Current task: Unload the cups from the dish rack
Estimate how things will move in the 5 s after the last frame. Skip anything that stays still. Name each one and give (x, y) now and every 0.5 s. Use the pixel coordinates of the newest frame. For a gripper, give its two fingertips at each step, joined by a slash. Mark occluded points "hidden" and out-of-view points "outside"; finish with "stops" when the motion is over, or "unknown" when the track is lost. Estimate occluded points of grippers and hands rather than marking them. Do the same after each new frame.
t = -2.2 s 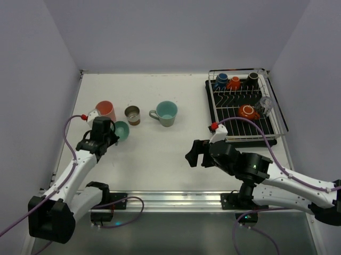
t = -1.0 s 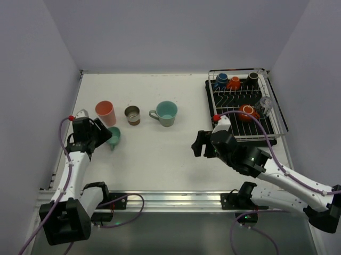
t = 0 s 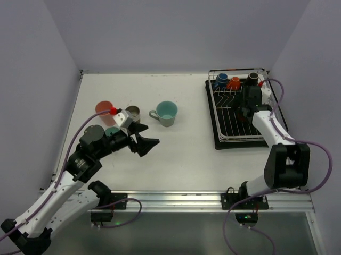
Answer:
round red-orange mug: (247, 113) (247, 113) (246, 117) (217, 110) (189, 126) (182, 126) hidden (134, 136) (136, 136) stops
robot's left gripper: (149, 127)/(159, 140) (151, 130)/(162, 144) (151, 130)/(163, 142) (163, 128)/(172, 137) (182, 132)/(188, 140) (189, 133)/(190, 134) (152, 136)/(153, 137) (142, 140)/(144, 140) (141, 140)/(145, 141) (135, 133)/(146, 135) (138, 112)/(153, 120)
robot's right gripper: (237, 109)/(253, 119) (240, 108)/(255, 117) (241, 111)/(255, 120) (210, 105)/(221, 111) (185, 123)/(187, 129) (182, 123)/(182, 130) (186, 134)/(193, 138) (191, 140)/(201, 142) (192, 141)/(203, 143) (199, 128)/(212, 130) (239, 95)/(255, 106)

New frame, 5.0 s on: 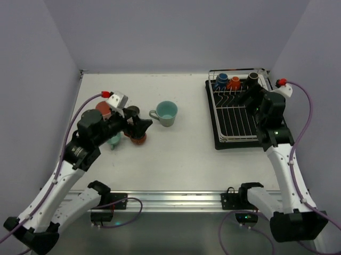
clear glass tumbler: hidden (264, 106) (263, 106) (261, 106) (245, 106) (200, 116) (185, 121) (166, 121) (153, 137) stops
robot's left gripper: (138, 112)/(152, 121) (142, 124)/(156, 137) (140, 123)/(155, 136) (141, 123)/(157, 135) (148, 124)/(163, 135) (179, 123)/(187, 130) (189, 124)/(189, 124) (169, 126)/(170, 126) (159, 140)/(160, 140) (155, 139)/(166, 143) (151, 112)/(168, 119)
robot's right gripper: (242, 94)/(257, 105) (257, 95)/(272, 107) (261, 96)/(275, 108) (261, 98)/(272, 106) (253, 94)/(263, 104) (203, 114)/(206, 117) (192, 120)/(191, 124) (196, 124)/(202, 127) (203, 132)/(215, 135) (204, 128)/(217, 131) (213, 83)/(226, 88)

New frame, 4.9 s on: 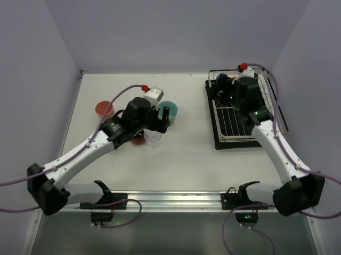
dark blue mug: (221, 81) (221, 81) (221, 81) (221, 81) (224, 74) (198, 107) (192, 110) (186, 112) (178, 115) (178, 137) (174, 138)
robot's left gripper: (153, 117)/(169, 123) (141, 118)/(158, 126) (142, 118)/(159, 127) (141, 117)/(157, 125) (146, 117)/(160, 124) (175, 114)/(183, 120) (184, 113)/(189, 116) (186, 113)/(186, 113) (178, 116)/(179, 116) (180, 139)/(181, 139) (177, 141)/(178, 142)
robot's right gripper: (209, 89)/(223, 94) (218, 71)/(233, 75) (216, 76)/(230, 79) (217, 79)/(228, 81) (221, 68)/(233, 71) (198, 101)/(204, 106) (192, 108)/(192, 113) (189, 110)/(187, 114) (190, 120)/(192, 125) (209, 126)/(221, 129) (211, 127)/(224, 131)

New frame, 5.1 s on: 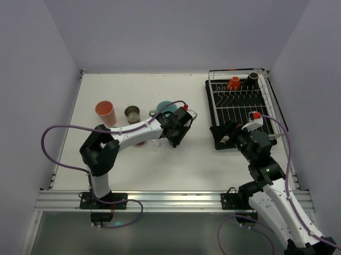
small orange espresso cup: (234, 83) (234, 83) (234, 83) (234, 83) (234, 83) (234, 83) (234, 83) (234, 79) (233, 77) (222, 88) (205, 104)
robot's left gripper: (175, 139)/(179, 142) (170, 131)/(183, 140) (156, 103)/(175, 114) (141, 116)/(160, 127) (142, 116)/(160, 127) (142, 116)/(160, 127) (143, 116)/(161, 127) (144, 117)/(162, 128) (146, 117)/(164, 128) (160, 115)/(175, 126) (189, 114)/(197, 118)
robot's right gripper: (211, 127)/(225, 131) (216, 116)/(230, 120) (235, 79)/(245, 85) (234, 68)/(244, 72) (232, 73)/(243, 77) (229, 80)/(241, 83) (230, 80)/(240, 83) (230, 78)/(240, 81) (231, 69)/(241, 72) (226, 73)/(234, 79) (204, 104)/(204, 110)

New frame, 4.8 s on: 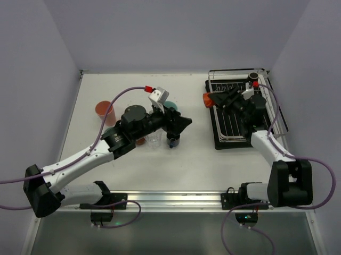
small orange espresso cup: (210, 100) (200, 110) (195, 110) (168, 125) (137, 157) (133, 162) stops
robot's left gripper: (180, 113)/(191, 121) (194, 113)/(202, 116) (198, 110)/(198, 111) (177, 119)/(177, 119) (137, 164)/(137, 164) (139, 161)/(141, 161) (134, 151)/(149, 154) (125, 112)/(145, 118) (128, 119)/(147, 126) (127, 118)/(146, 125) (127, 117)/(146, 123)
robot's right gripper: (210, 94)/(212, 100) (202, 106)/(200, 110) (199, 108)/(196, 112) (198, 113)/(195, 118) (203, 123)/(209, 123) (202, 129)/(211, 130) (204, 126)/(214, 128) (220, 95)/(232, 102) (244, 73)/(257, 79) (248, 71)/(262, 76) (249, 74)/(259, 76)

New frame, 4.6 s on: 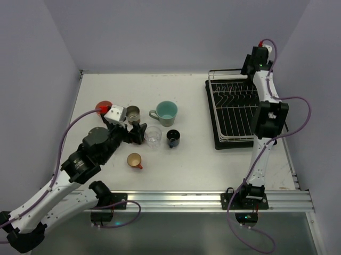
black mug: (251, 80) (251, 80) (240, 85) (220, 101) (206, 126) (204, 126) (201, 125) (182, 133) (158, 147) (158, 154) (158, 160)
robot's left gripper: (127, 118)/(146, 124) (127, 117)/(146, 123) (134, 117)/(153, 124) (172, 109)/(182, 114) (196, 119)/(201, 120) (198, 123)/(202, 124) (199, 122)/(201, 123) (188, 124)/(188, 124) (155, 157)/(156, 157) (160, 159)/(161, 159) (157, 155)/(167, 160)
robot's right gripper: (248, 72)/(261, 76) (249, 74)/(259, 76) (255, 55)/(265, 60) (224, 97)/(228, 101) (210, 120)/(211, 121) (209, 119)/(209, 120) (205, 120)/(205, 122) (204, 125)/(208, 126) (208, 131)/(217, 132) stops

